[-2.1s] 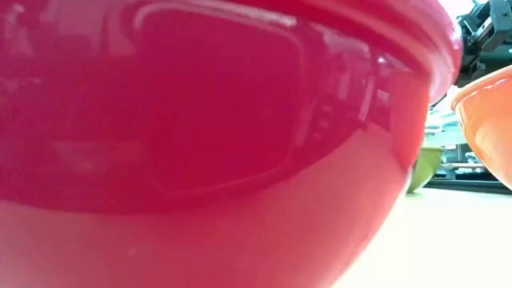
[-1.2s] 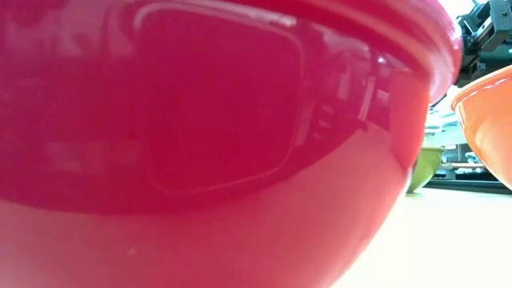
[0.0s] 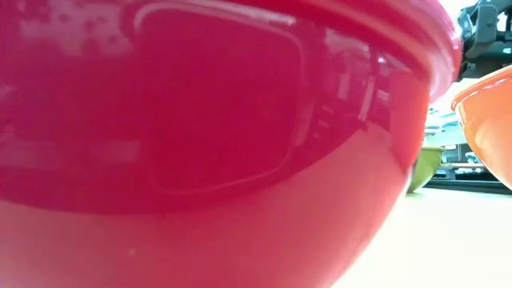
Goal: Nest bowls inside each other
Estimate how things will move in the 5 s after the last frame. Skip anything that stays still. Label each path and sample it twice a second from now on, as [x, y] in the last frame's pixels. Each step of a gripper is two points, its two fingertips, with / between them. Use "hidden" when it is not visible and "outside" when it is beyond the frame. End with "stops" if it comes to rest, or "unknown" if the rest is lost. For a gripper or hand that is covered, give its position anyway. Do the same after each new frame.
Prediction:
robot's left gripper: [152, 75]/[147, 68] [151, 48]/[146, 40] [159, 77]/[163, 73] [179, 84]/[185, 81] [193, 91]/[202, 88] [192, 100]/[201, 97] [189, 108]/[199, 106] [189, 108]/[198, 106] [191, 106]/[199, 106] [196, 93]/[203, 95] [180, 98]/[186, 100]
robot's right gripper: [398, 51]/[395, 57] [396, 52]/[396, 58] [392, 60]/[398, 64] [320, 76]/[327, 81] [270, 118]/[278, 123] [244, 128]/[251, 136] [239, 116]/[247, 123] [233, 123]/[241, 128] [235, 129]/[235, 130] [301, 124]/[302, 125] [352, 106]/[358, 106]

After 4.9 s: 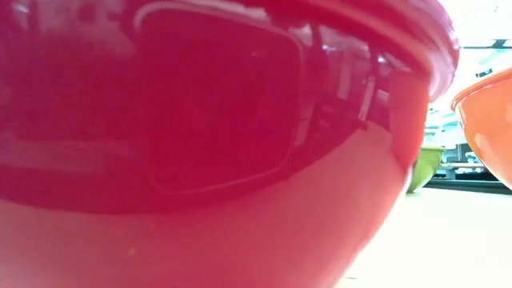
orange bowl: [502, 128] [502, 128] [502, 128] [502, 128] [500, 127] [490, 87] [476, 10] hidden hidden hidden hidden
robot's left gripper: [188, 95]/[194, 97] [159, 91]/[156, 84] [176, 74]/[169, 67] [190, 99]/[186, 97] [196, 93]/[195, 93] [195, 93]/[195, 93] [200, 90]/[202, 89] [199, 92]/[200, 92] [199, 93]/[201, 93] [195, 97]/[197, 97] [193, 100]/[194, 101]
robot's right gripper: [337, 102]/[344, 102] [394, 130]/[402, 131] [494, 106]/[487, 114] outside outside/[510, 165] [478, 135]/[476, 136] [323, 29]/[323, 30] [306, 122]/[307, 122] [321, 100]/[329, 104] [391, 128]/[403, 125] [407, 162]/[417, 161]

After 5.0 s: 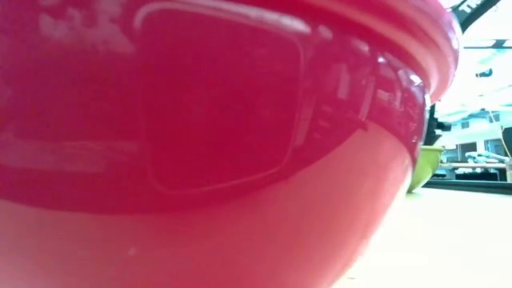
robot's left gripper: [193, 100]/[194, 101] [193, 101]/[193, 102] [188, 106]/[190, 106] [170, 89]/[165, 84] [30, 91]/outside outside outside [103, 113]/[101, 112] [254, 28]/[254, 28] [283, 99]/[284, 98] [250, 44]/[238, 30]
robot's right gripper: [407, 162]/[417, 161] [386, 108]/[387, 109] [330, 89]/[330, 90] [310, 113]/[316, 118] [314, 72]/[321, 78] [321, 104]/[328, 111] [319, 101]/[325, 108] [314, 92]/[319, 99] [322, 97]/[330, 101] [328, 105]/[337, 107] [330, 107]/[338, 110]

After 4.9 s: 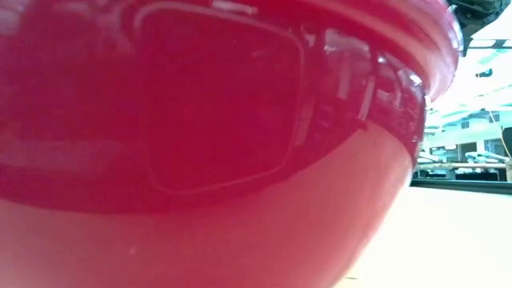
small pink bowl: [200, 144] [200, 144] [203, 141] [156, 131] [124, 122] [186, 160] [172, 159] [149, 171] [169, 131] [220, 95] hidden
robot's left gripper: [268, 55]/[264, 47] [226, 104]/[199, 80] [244, 143]/[222, 111] [230, 171]/[211, 140] [173, 137]/[173, 136] [228, 47]/[228, 47] [212, 90]/[212, 90] [169, 154]/[167, 151] [157, 160]/[157, 160] [230, 69]/[230, 68] [277, 121]/[279, 119]
robot's right gripper: [329, 107]/[338, 110] [327, 107]/[336, 110] [326, 107]/[334, 110] [325, 106]/[333, 110] [327, 106]/[334, 110] [327, 105]/[334, 109] [326, 105]/[334, 109] [323, 98]/[330, 103] [320, 93]/[327, 98] [324, 92]/[333, 96] [344, 72]/[354, 75]

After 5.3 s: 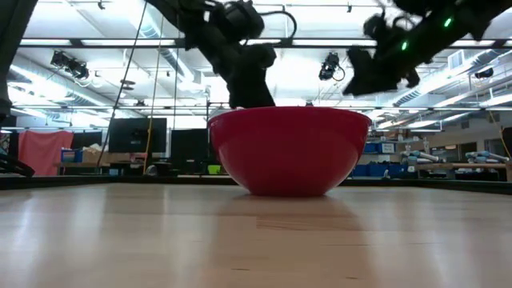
large red bowl: [289, 149] [289, 149] [256, 146] stops
robot's left gripper: [276, 111]/[280, 107] [235, 92]/[237, 85] [204, 66]/[204, 58] [176, 47]/[173, 37] [156, 44]/[154, 36] [152, 56]/[148, 48] [151, 71]/[150, 70] [146, 69]/[145, 69] stops
robot's right gripper: [348, 91]/[358, 92] [346, 127]/[355, 129] [346, 93]/[351, 100] [387, 7]/[387, 8] [405, 33]/[405, 33] [402, 54]/[402, 54] [404, 55]/[404, 55] [404, 60]/[403, 61] [404, 54]/[403, 55] stops

